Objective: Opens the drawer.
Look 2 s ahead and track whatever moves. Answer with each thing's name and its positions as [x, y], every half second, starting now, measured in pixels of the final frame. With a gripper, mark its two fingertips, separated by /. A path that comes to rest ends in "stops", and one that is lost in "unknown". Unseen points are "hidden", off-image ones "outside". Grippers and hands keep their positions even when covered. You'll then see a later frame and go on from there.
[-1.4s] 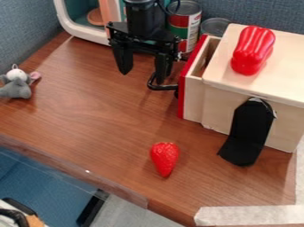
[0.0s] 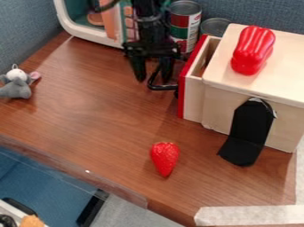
wooden drawer with red front: [216, 82] [209, 80] [196, 78] [181, 76] [178, 75]
black robot gripper: [141, 81]/[165, 83] [141, 82]/[154, 83] [132, 82]/[138, 82] [114, 77]/[123, 78] [106, 70]/[123, 69]

